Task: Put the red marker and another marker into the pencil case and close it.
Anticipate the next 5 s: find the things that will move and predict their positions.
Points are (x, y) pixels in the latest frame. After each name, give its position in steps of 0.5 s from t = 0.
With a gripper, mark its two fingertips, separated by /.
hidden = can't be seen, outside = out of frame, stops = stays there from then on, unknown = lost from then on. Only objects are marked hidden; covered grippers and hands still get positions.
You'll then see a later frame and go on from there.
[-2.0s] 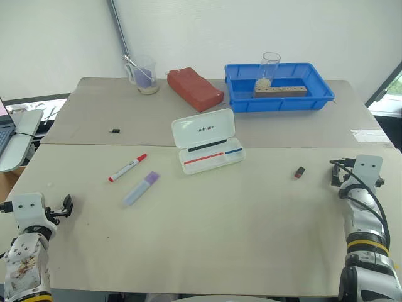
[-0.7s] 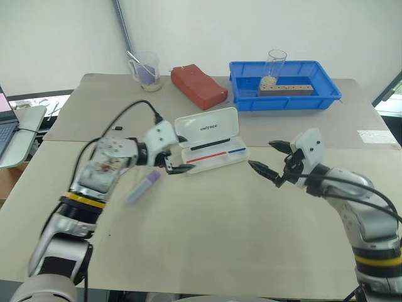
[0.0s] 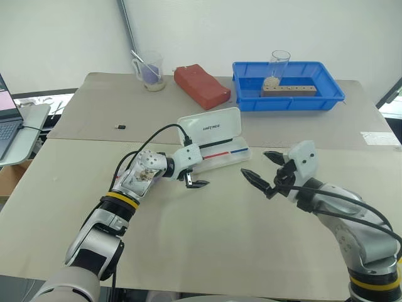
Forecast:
white translucent pencil case: (214, 140) (213, 141) (222, 163) (220, 177) (221, 178) (222, 179) (221, 177) (216, 178) (218, 178) stops
red-capped white marker: hidden (134, 165) (134, 165) (134, 165) (134, 165) (134, 165) (134, 165) (128, 167) (131, 165) (132, 164) (158, 171)
left gripper: (210, 182)/(201, 159) (206, 172)/(204, 168) (204, 195)/(203, 189) (201, 208)/(200, 203) (201, 209)/(200, 205) (201, 211)/(200, 206) (195, 212)/(199, 184) (144, 157)/(127, 134) (140, 163)/(128, 149) (134, 166)/(130, 162) (157, 173)/(155, 168)
right gripper: (241, 169)/(263, 153) (242, 168)/(264, 152) (249, 188)/(268, 168) (254, 213)/(265, 185) (253, 210)/(264, 184) (252, 206)/(263, 181) (249, 200)/(261, 174) (224, 187)/(232, 157) (212, 188)/(219, 156) (207, 189)/(213, 159) (226, 196)/(235, 167)

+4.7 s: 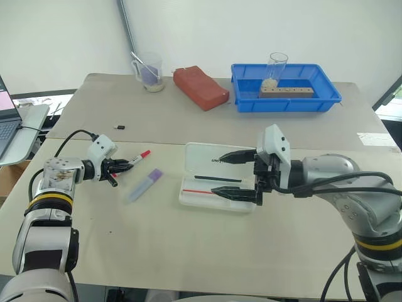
red-capped white marker: (132, 164) (175, 175) (211, 181) (218, 184) (215, 186) (215, 186) (218, 186) stops
purple highlighter: (146, 185) (146, 185) (146, 185) (146, 185) (142, 187) (142, 187) (146, 184) (152, 179) (176, 186) (200, 193) (209, 196)
left gripper: (133, 166)/(129, 162) (174, 178)/(172, 172) (206, 183)/(206, 177) (215, 186)/(217, 176) (187, 175)/(180, 157) (161, 176)/(146, 155) (153, 190)/(140, 176) (156, 183)/(148, 174) (177, 191)/(173, 181) (199, 199)/(199, 187) (206, 204)/(209, 185)
right gripper: (210, 190)/(218, 159) (237, 201)/(247, 171) (250, 204)/(261, 175) (242, 196)/(255, 166) (225, 191)/(236, 160) (206, 192)/(213, 157) (196, 195)/(199, 157) (202, 194)/(206, 158) (218, 196)/(225, 162) (234, 198)/(245, 167) (241, 200)/(253, 171)

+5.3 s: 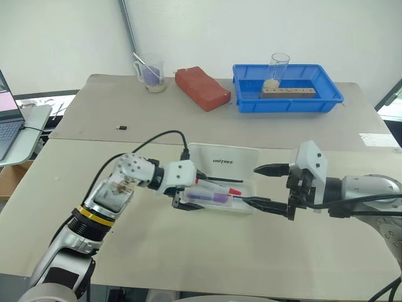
left gripper: (205, 208)/(209, 179) (204, 187)/(203, 157) (209, 187)/(205, 157) (207, 188)/(204, 164) (204, 187)/(204, 177) (202, 192)/(200, 188) (202, 196)/(200, 192) (201, 191)/(199, 188) (203, 192)/(202, 187) (207, 175)/(207, 164) (207, 181)/(209, 142)
right gripper: (241, 199)/(253, 171) (264, 181)/(281, 158) (272, 176)/(290, 156) (254, 177)/(270, 153) (261, 185)/(278, 163) (261, 185)/(277, 162) (259, 182)/(276, 158) (258, 179)/(275, 157) (259, 180)/(277, 157) (268, 181)/(287, 161) (295, 181)/(317, 171)

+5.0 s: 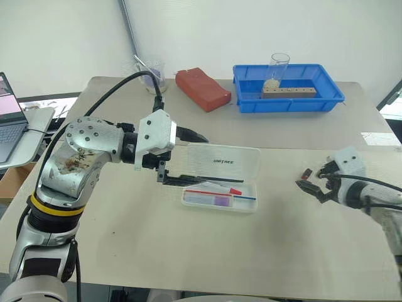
white translucent pencil case: (222, 178) (222, 178) (220, 178) (222, 178) (222, 178) (222, 178) (222, 178) (222, 178) (222, 180) (221, 189) (221, 192)
small black and red eraser: (307, 174) (306, 174) (276, 177) (242, 190) (242, 197) (241, 204) (241, 204) (241, 204) (241, 204) (241, 204) hidden
left gripper: (207, 181)/(209, 142) (207, 183)/(205, 145) (200, 197)/(202, 159) (193, 213)/(199, 174) (192, 213)/(197, 174) (191, 214)/(195, 175) (190, 177)/(191, 154) (190, 143)/(189, 137) (194, 146)/(193, 143) (194, 177)/(192, 175) (198, 193)/(197, 190)
right gripper: (295, 182)/(317, 171) (295, 173)/(314, 163) (268, 178)/(278, 171) (237, 193)/(238, 187) (236, 202)/(238, 186) (236, 211)/(239, 185) (237, 189)/(245, 162) (241, 172)/(254, 144) (242, 173)/(256, 143) (244, 192)/(254, 161) (242, 200)/(251, 170)

